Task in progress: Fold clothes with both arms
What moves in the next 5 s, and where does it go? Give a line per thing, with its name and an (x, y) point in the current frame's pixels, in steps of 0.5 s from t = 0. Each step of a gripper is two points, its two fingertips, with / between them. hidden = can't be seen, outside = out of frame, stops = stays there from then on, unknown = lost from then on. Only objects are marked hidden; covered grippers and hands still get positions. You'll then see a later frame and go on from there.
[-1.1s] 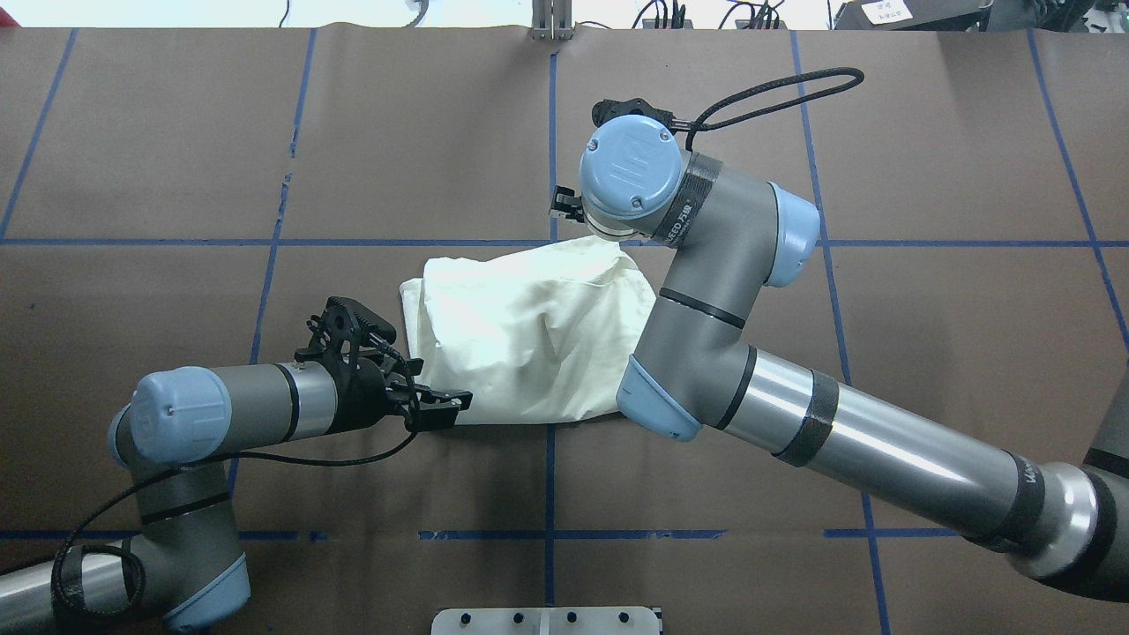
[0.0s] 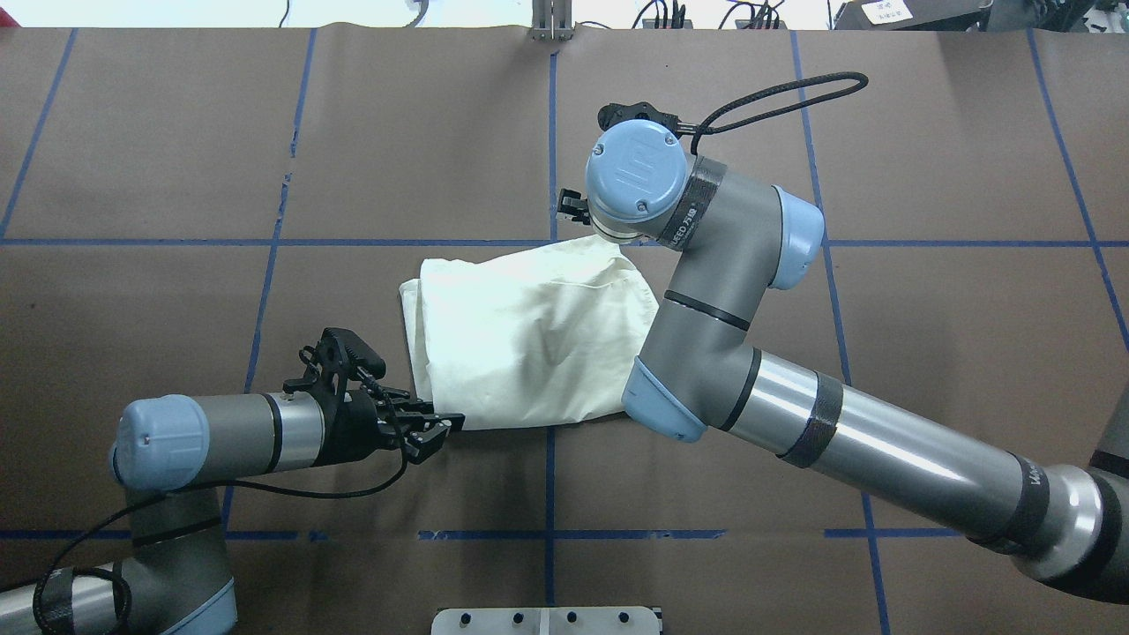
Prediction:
robot's left gripper: (452, 408)/(465, 419) (444, 439)/(453, 448) (444, 451)/(451, 459) (435, 440)/(449, 456) (429, 425)/(452, 445) (451, 434)/(478, 443) (458, 424)/(486, 426) (457, 424)/(485, 425) (459, 421)/(491, 422) (409, 355)/(461, 352) (287, 229)/(351, 243)
robot's right gripper: (584, 220)/(648, 232) (584, 220)/(649, 232) (584, 220)/(649, 232) (583, 220)/(648, 232) (582, 220)/(647, 232) (581, 219)/(646, 231) (582, 219)/(647, 231) (582, 219)/(647, 231) (583, 216)/(649, 228) (638, 194)/(705, 201) (815, 151)/(888, 142)

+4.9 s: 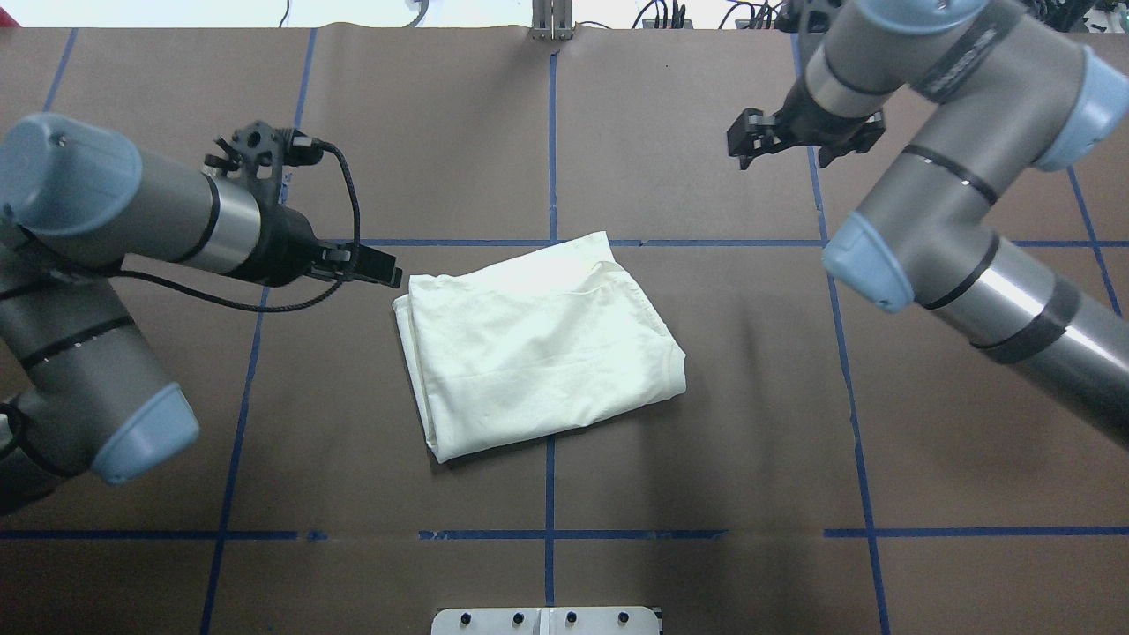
robot's left gripper: (334, 270)/(395, 277) (115, 125)/(181, 162) outside outside outside outside outside outside outside stops
robot's right gripper: (750, 163)/(822, 160) (1037, 157)/(1108, 133) outside outside outside stops

